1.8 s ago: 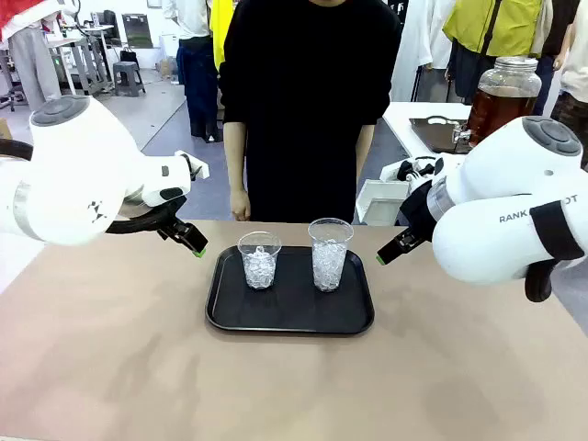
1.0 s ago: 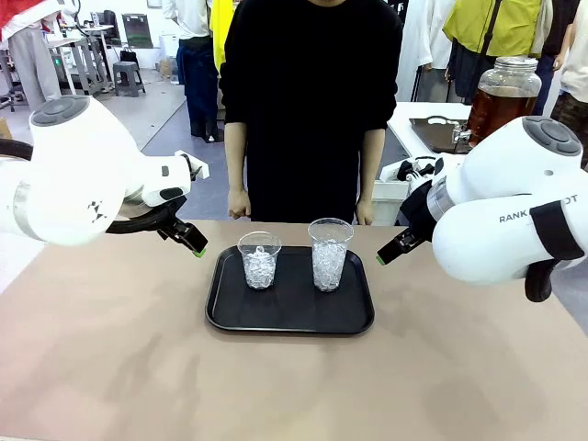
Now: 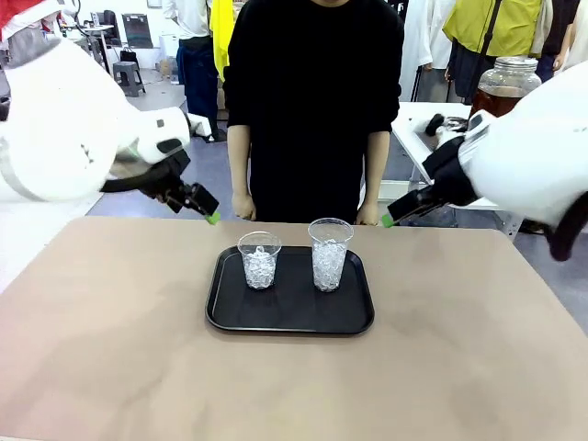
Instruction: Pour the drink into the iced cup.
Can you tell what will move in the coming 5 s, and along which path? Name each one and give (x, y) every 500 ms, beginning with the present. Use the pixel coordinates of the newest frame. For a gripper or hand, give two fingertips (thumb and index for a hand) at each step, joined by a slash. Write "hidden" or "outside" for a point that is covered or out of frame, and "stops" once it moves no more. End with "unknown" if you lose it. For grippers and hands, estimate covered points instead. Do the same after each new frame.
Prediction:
hand on the left: (254, 218)/(248, 220) (258, 218)/(252, 219) (263, 218)/(257, 218) (266, 218)/(260, 217) (266, 219)/(260, 218) (264, 220)/(258, 220) (264, 220)/(258, 220) (264, 220)/(258, 220) (264, 220)/(258, 220) (266, 216)/(260, 216) (268, 213)/(263, 212)
hand on the right: (357, 223)/(363, 226) (362, 223)/(368, 226) (367, 223)/(373, 225) (370, 223)/(377, 225) (371, 223)/(377, 225) (369, 223)/(375, 226) (367, 224)/(374, 227) (372, 223)/(378, 226) (404, 199)/(411, 204) (375, 193)/(371, 208) (346, 187)/(331, 212)
robot's left gripper: (215, 223)/(182, 211) (204, 187)/(173, 192) (192, 186)/(164, 199) (191, 187)/(163, 200) (172, 165)/(151, 190) (158, 158)/(150, 193) (159, 164)/(155, 201) stops
robot's right gripper: (415, 216)/(382, 226) (430, 201)/(403, 193) (427, 211)/(409, 193) (429, 213)/(411, 195) (429, 209)/(420, 176) (436, 208)/(438, 166) (431, 214)/(434, 172) stops

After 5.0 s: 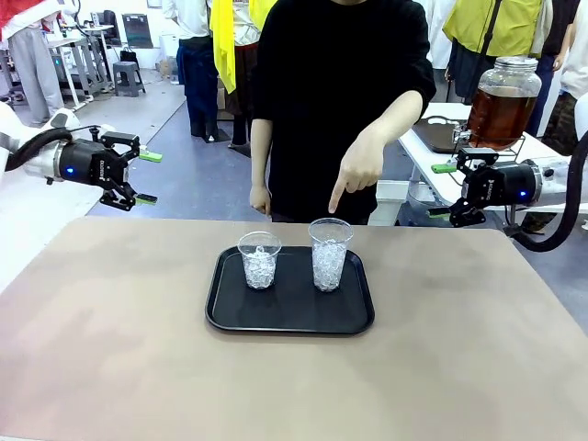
hand on the left: (268, 213)/(263, 212) (267, 215)/(261, 215) (263, 217)/(258, 217) (252, 219)/(246, 220) (243, 220)/(237, 223) (238, 220)/(231, 224) stops
robot's right gripper: (429, 213)/(433, 170) (429, 213)/(433, 170) (428, 212)/(433, 171) (423, 209)/(429, 191) (421, 213)/(428, 202) (417, 212)/(423, 208) (400, 219)/(409, 237) (389, 224)/(397, 245) (389, 224)/(397, 246) (379, 228)/(385, 249) (364, 233)/(370, 255)

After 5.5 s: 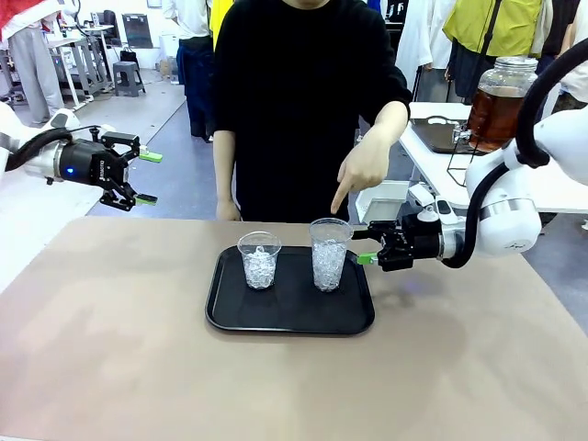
tall clear plastic cup with ice: (329, 255) (329, 255) (329, 255) (329, 255) (329, 255) (327, 255) (332, 231) (338, 200) (341, 181) stops
hand on the left: (239, 220)/(232, 224) (244, 219)/(238, 222) (249, 218)/(243, 219) (254, 217)/(249, 217) stops
hand on the right: (347, 187)/(333, 212) (355, 199)/(347, 217) (362, 211)/(361, 221) (369, 222)/(376, 225) (366, 222)/(373, 225) (365, 222)/(371, 225) (365, 222)/(371, 225) (365, 222)/(371, 225) (364, 222)/(371, 225) (364, 222)/(370, 225) (354, 200)/(369, 198)
robot's right gripper: (350, 236)/(356, 259) (343, 241)/(349, 263) (336, 242)/(341, 264) (324, 245)/(329, 267) (315, 247)/(321, 269) (311, 248)/(317, 266) (310, 249)/(316, 264) (321, 205)/(328, 218) (321, 171)/(329, 183) stops

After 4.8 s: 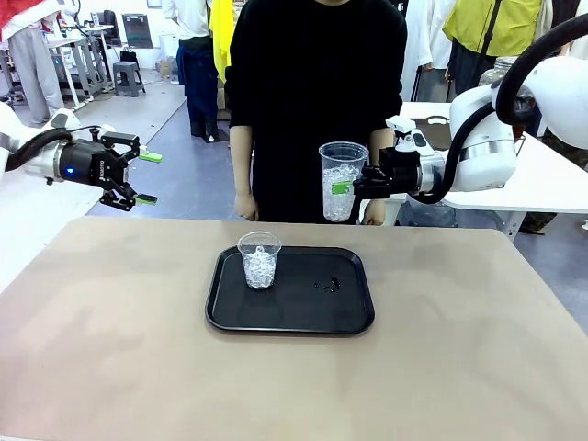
hand on the left: (256, 219)/(251, 220) (256, 219)/(250, 220) (256, 219)/(250, 220) (259, 217)/(253, 219) (265, 213)/(260, 214) (269, 210)/(263, 211) (268, 212)/(262, 213) (266, 214)/(261, 215) (265, 214)/(259, 215) (265, 215)/(259, 216) (270, 216)/(264, 218)
hand on the right: (364, 222)/(370, 225) (340, 166)/(367, 156) (319, 128)/(367, 115) (314, 152)/(370, 160) (317, 157)/(364, 166) (316, 157)/(364, 166) (317, 157)/(364, 166) (318, 157)/(364, 166) (316, 156)/(360, 166) (317, 157)/(358, 167) (323, 154)/(362, 165)
robot's right gripper: (322, 175)/(330, 187) (322, 175)/(330, 187) (322, 175)/(330, 187) (322, 175)/(330, 187) (322, 175)/(330, 187) (322, 175)/(330, 187) (322, 175)/(330, 187) (324, 174)/(334, 188) (343, 176)/(353, 191) (383, 196)/(392, 214) (406, 203)/(415, 224)

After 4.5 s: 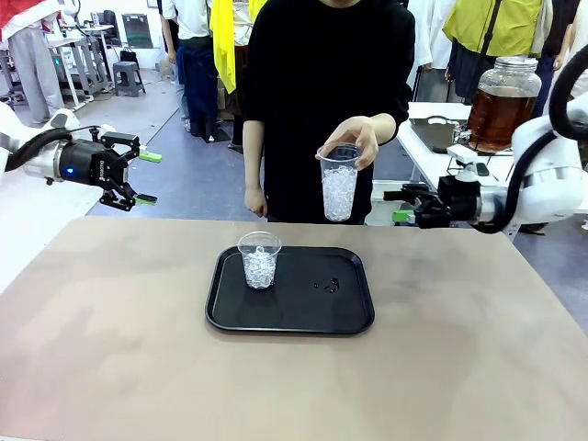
tall clear plastic cup with ice: (339, 181) (343, 179) (346, 176) (358, 168) (385, 153) (411, 144) (426, 150) (430, 152) (435, 153) (443, 152) (444, 152)
hand on the left: (265, 215)/(259, 216) (270, 216)/(264, 218) (276, 218)/(270, 220) (316, 199)/(314, 202) (397, 153)/(402, 158) (427, 128)/(431, 132) (452, 105)/(457, 110) (457, 111)/(462, 112) (458, 118)/(463, 118) (460, 120)/(465, 120) (462, 121)/(468, 119)
hand on the right: (317, 157)/(358, 167) (323, 154)/(362, 165) (328, 151)/(366, 163) (344, 145)/(379, 153) (375, 136)/(402, 135) (400, 136)/(419, 130) (422, 144)/(433, 135) (427, 148)/(439, 139) (432, 149)/(444, 140) (438, 148)/(449, 140) (438, 149)/(449, 141)
robot's right gripper: (383, 196)/(392, 214) (406, 203)/(415, 224) stops

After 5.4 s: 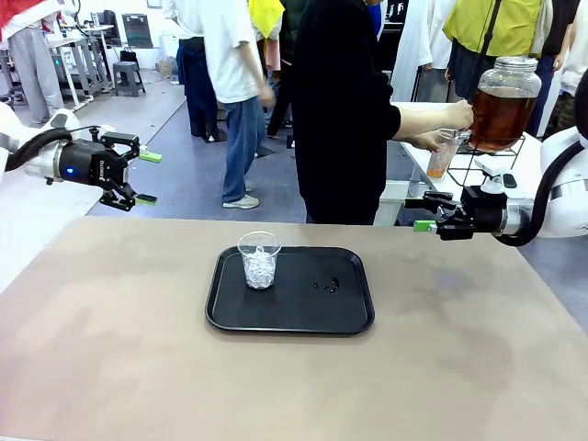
tall clear plastic cup with ice: (444, 152) (444, 152) (444, 152) (443, 152) (443, 152) (443, 152) (443, 152) (438, 150) (425, 157) (420, 115) (433, 100)
hand on the left: (466, 122)/(471, 118) (466, 123)/(472, 119) (467, 123)/(472, 119) (466, 123)/(471, 119) (466, 123)/(470, 119) (465, 122)/(469, 118) (456, 130)/(463, 124) (464, 125)/(474, 117) (460, 135)/(471, 129) (414, 181)/(421, 177) (390, 206)/(396, 203)
hand on the right: (438, 149)/(449, 141) (438, 149)/(449, 141) (438, 149)/(449, 141) (439, 149)/(449, 140) (439, 148)/(449, 140) (440, 148)/(449, 140) (441, 148)/(448, 139) (435, 144)/(443, 136) (424, 150)/(434, 141) (422, 109)/(429, 102) (436, 96)/(442, 89)

